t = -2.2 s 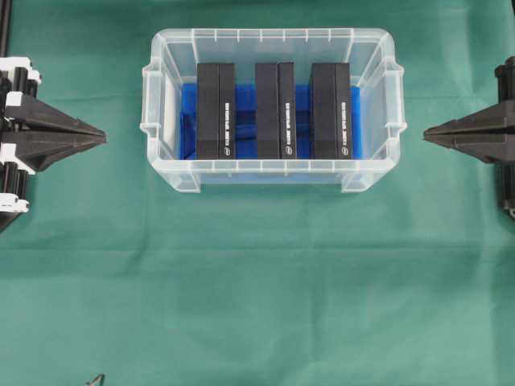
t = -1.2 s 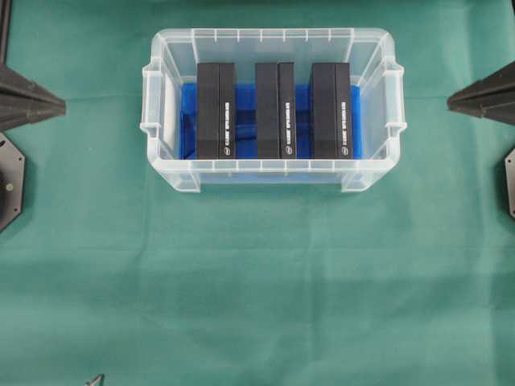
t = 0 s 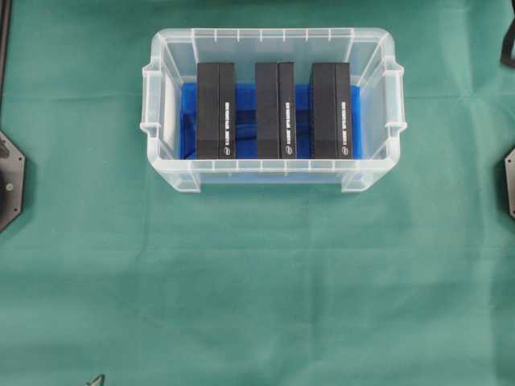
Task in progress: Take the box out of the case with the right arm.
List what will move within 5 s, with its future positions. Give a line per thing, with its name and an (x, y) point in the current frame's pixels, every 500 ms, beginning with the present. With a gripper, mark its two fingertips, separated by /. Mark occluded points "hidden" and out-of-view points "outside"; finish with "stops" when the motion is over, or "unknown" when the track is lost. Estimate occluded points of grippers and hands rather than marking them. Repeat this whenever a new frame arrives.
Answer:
robot's right gripper: outside outside outside (513, 52)/outside (505, 53)/outside (483, 52)/outside (484, 53)/outside (444, 48)/(507, 51) (336, 51)/(397, 52) (250, 55)/(310, 53) (248, 58)/(309, 56)

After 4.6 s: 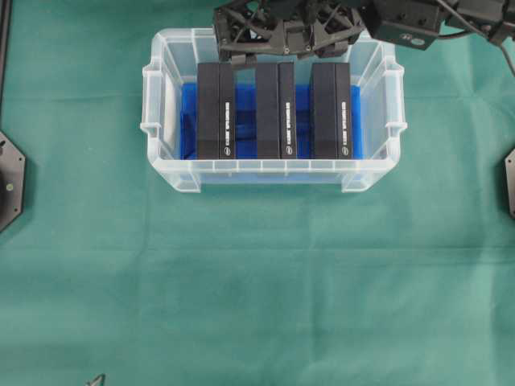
robot's right gripper: (245, 56)/(306, 54) (248, 59)/(308, 56) (247, 59)/(308, 56) (247, 59)/(308, 56) (247, 61)/(307, 58) (244, 70)/(302, 66) (249, 96)/(303, 92) (248, 110)/(300, 106) (246, 121)/(298, 119) (254, 119)/(293, 118) (260, 111)/(301, 109)

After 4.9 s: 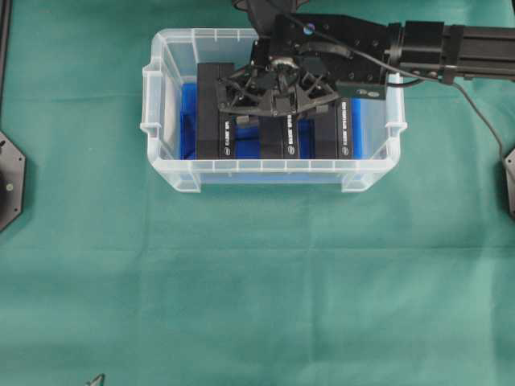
black rectangular box: (278, 112) (291, 84) (300, 58) (301, 57) (301, 57) (302, 57) (302, 58) (302, 60) (305, 114) (309, 197) (303, 228)
robot's right gripper: (258, 117)/(298, 115) (264, 59)/(313, 58) (275, 26)/(331, 27) (276, 26)/(332, 27) (276, 27)/(331, 27) (276, 27)/(332, 27) (276, 26)/(331, 27) (276, 26)/(332, 27) (271, 75)/(327, 75) (281, 185)/(340, 185) (293, 215)/(353, 216)

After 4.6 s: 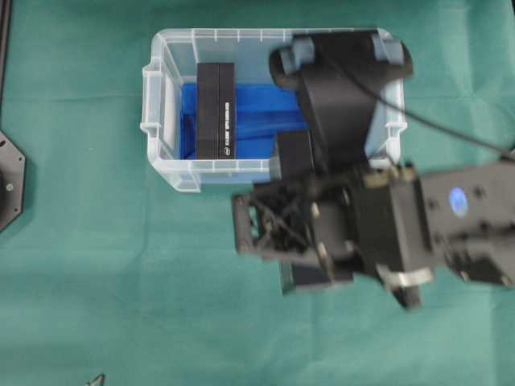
black rectangular box: (310, 211) (301, 232) (292, 252) (287, 268) (287, 272) (286, 274) stops
robot's right gripper: (284, 203)/(343, 203) (292, 214)/(352, 215) (265, 249)/(316, 248) (269, 267)/(311, 269) (268, 269)/(310, 272) (262, 270)/(315, 274) (261, 269)/(316, 273) (275, 244)/(337, 248) (312, 241)/(374, 243) (422, 236)/(485, 240) (449, 201)/(512, 203)

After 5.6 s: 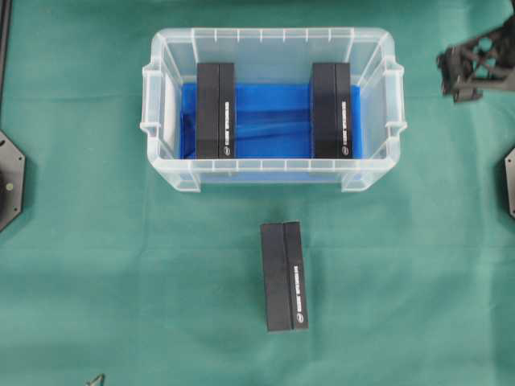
robot's right gripper: (454, 89)/(513, 86) (456, 80)/outside (455, 81)/outside (399, 77)/(457, 75) (258, 82)/(316, 77) (179, 95)/(237, 92) (176, 97)/(234, 97) (177, 94)/(237, 95) stops

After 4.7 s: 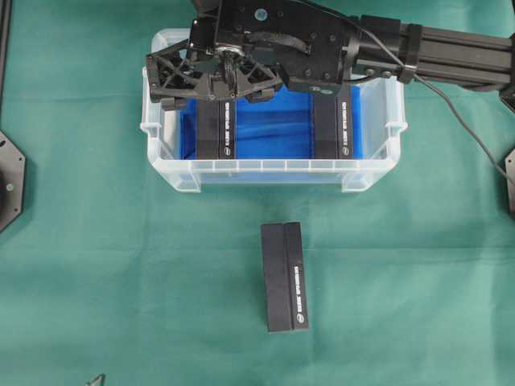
black rectangular box: (216, 112) (216, 112) (216, 112) (216, 112) (215, 112) (214, 112) (216, 112) (223, 111) (220, 91) (216, 65) (215, 69)
robot's right gripper: (180, 93)/(240, 94) (180, 92)/(239, 93) (178, 93)/(238, 94) (184, 95)/(241, 94) (188, 110)/(242, 110) (187, 113)/(241, 115) (194, 115)/(235, 117) (199, 115)/(239, 116) (194, 77)/(239, 81) (187, 37)/(239, 44) (185, 42)/(238, 48)

